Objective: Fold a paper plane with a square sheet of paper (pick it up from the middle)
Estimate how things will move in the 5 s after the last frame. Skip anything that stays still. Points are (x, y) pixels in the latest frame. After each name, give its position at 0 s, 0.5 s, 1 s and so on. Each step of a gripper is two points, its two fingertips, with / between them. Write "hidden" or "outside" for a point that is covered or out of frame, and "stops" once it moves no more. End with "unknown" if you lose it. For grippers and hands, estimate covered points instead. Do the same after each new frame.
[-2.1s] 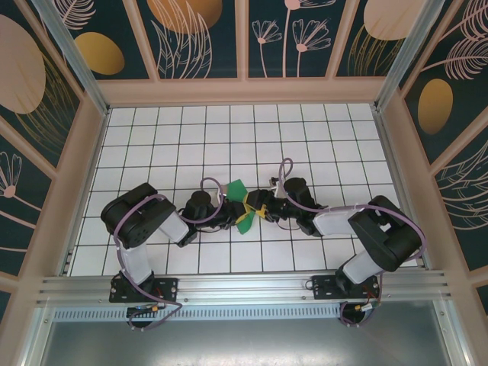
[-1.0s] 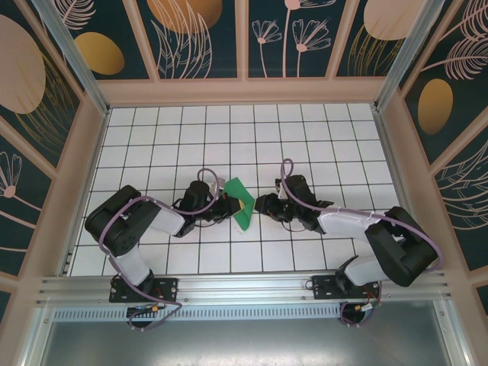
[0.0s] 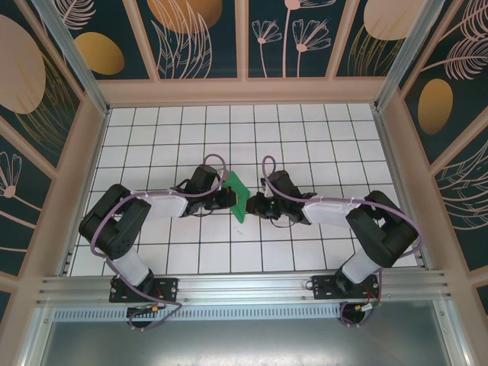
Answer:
robot's left gripper: (235, 200)/(236, 200) (230, 198)/(230, 198) (228, 197)/(229, 197) (226, 196)/(227, 196) (226, 196)/(226, 196) (226, 196)/(227, 197) (234, 200)/(234, 200) (255, 195)/(255, 195) (252, 199)/(252, 198) (246, 201)/(246, 200) (241, 204)/(242, 204)
robot's right gripper: (246, 208)/(249, 209) (242, 205)/(246, 206) (241, 204)/(244, 205) (239, 198)/(245, 200) (240, 192)/(247, 195) (236, 186)/(240, 188) (241, 187)/(247, 190) (266, 194)/(273, 198) (269, 200)/(274, 202) (259, 205)/(263, 206) (250, 204)/(253, 205)

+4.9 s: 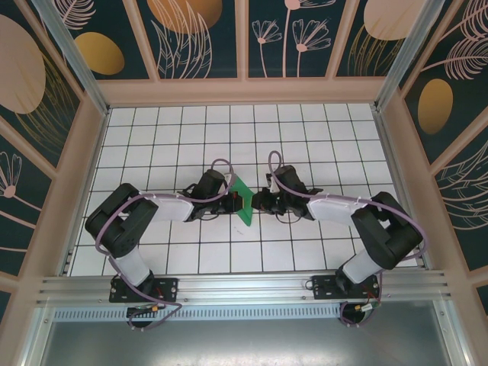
robot's left gripper: (242, 204)/(242, 203) (236, 204)/(237, 204) (236, 204)/(236, 204) (235, 204)/(235, 204) (232, 199)/(233, 199) (232, 201)/(232, 201) (230, 204)/(230, 204) stops
robot's right gripper: (251, 204)/(254, 205) (246, 202)/(249, 203) (239, 186)/(241, 187) (240, 188)/(242, 188) (240, 188)/(242, 188) (237, 188)/(240, 189) (236, 177)/(239, 178) (239, 185)/(242, 186) (239, 186)/(242, 186) (239, 186)/(242, 186) (237, 177)/(241, 178)

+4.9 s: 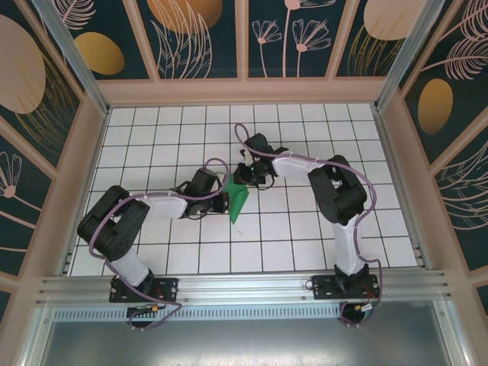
robot's right gripper: (236, 182)/(240, 182) (244, 189)/(248, 190) (234, 207)/(237, 208) (235, 212)/(237, 213) (236, 214)/(239, 215) (236, 213)/(238, 214) (235, 217)/(238, 219) (243, 199)/(245, 200) (242, 197)/(244, 198) (243, 197)/(246, 198) (247, 190)/(250, 191)

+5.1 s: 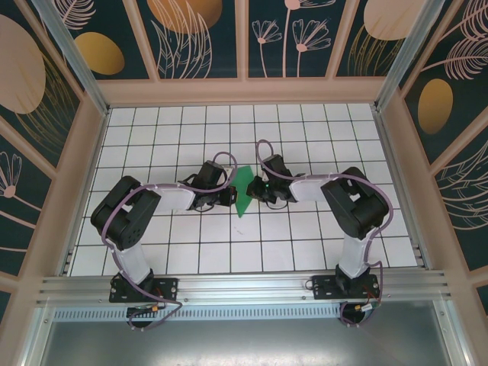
robot's right gripper: (248, 193)/(251, 194) (247, 183)/(250, 184) (251, 186)/(253, 187) (249, 181)/(251, 182) (249, 191)/(252, 192) (242, 197)/(244, 198) (244, 203)/(246, 204) (243, 203)/(245, 204) (243, 203)/(245, 203) (239, 206)/(241, 206) (239, 209)/(241, 210)

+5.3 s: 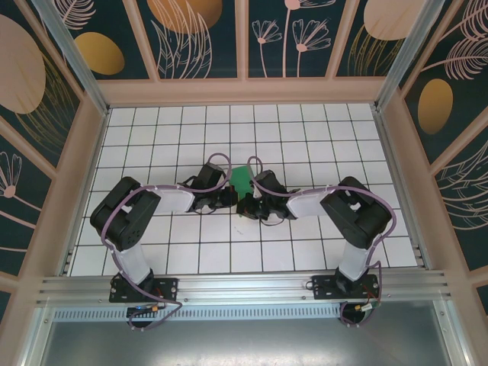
robot's left gripper: (236, 200)/(236, 200) (236, 200)/(236, 200) (236, 200)/(236, 200) (236, 200)/(236, 200) (236, 200)/(236, 200) (236, 200)/(236, 200) (236, 199)/(236, 199) (236, 199)/(236, 199) (236, 199)/(236, 199) (235, 199)/(235, 199) (234, 189)/(236, 189)
robot's right gripper: (237, 211)/(239, 212) (237, 212)/(239, 213) (237, 213)/(239, 213) (246, 189)/(247, 190) (247, 194)/(248, 195) (250, 189)/(251, 190) (251, 182)/(253, 183) (252, 184)/(254, 185) (252, 182)/(254, 183) (253, 180)/(256, 182) (254, 183)/(261, 185)

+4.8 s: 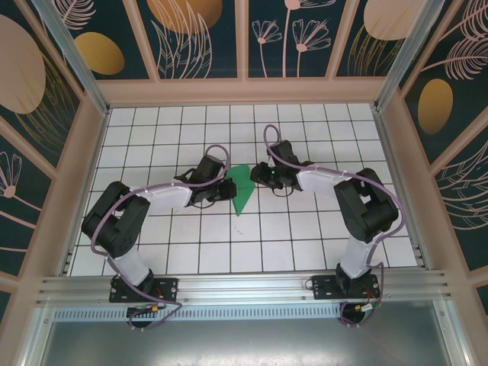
green folded paper: (240, 186) (241, 186) (241, 186) (240, 187) (240, 186) (240, 185) (242, 186) (243, 186) (243, 187) (247, 191) (252, 194)
robot's left gripper: (233, 192)/(235, 192) (235, 193)/(236, 193) (233, 195)/(233, 195) (232, 197)/(233, 196) (233, 196)/(234, 196) (231, 194)/(235, 193) (237, 189)/(242, 183) (237, 186)/(244, 177) (234, 185)/(241, 176) (236, 190)/(244, 182) (241, 194)/(250, 186)
robot's right gripper: (253, 177)/(259, 179) (251, 182)/(258, 185) (248, 183)/(255, 187) (242, 188)/(249, 191) (239, 197)/(244, 199) (243, 198)/(244, 198) (245, 200)/(245, 200) (248, 202)/(248, 202) (246, 209)/(246, 209) (256, 210)/(257, 210) (255, 210)/(256, 209)

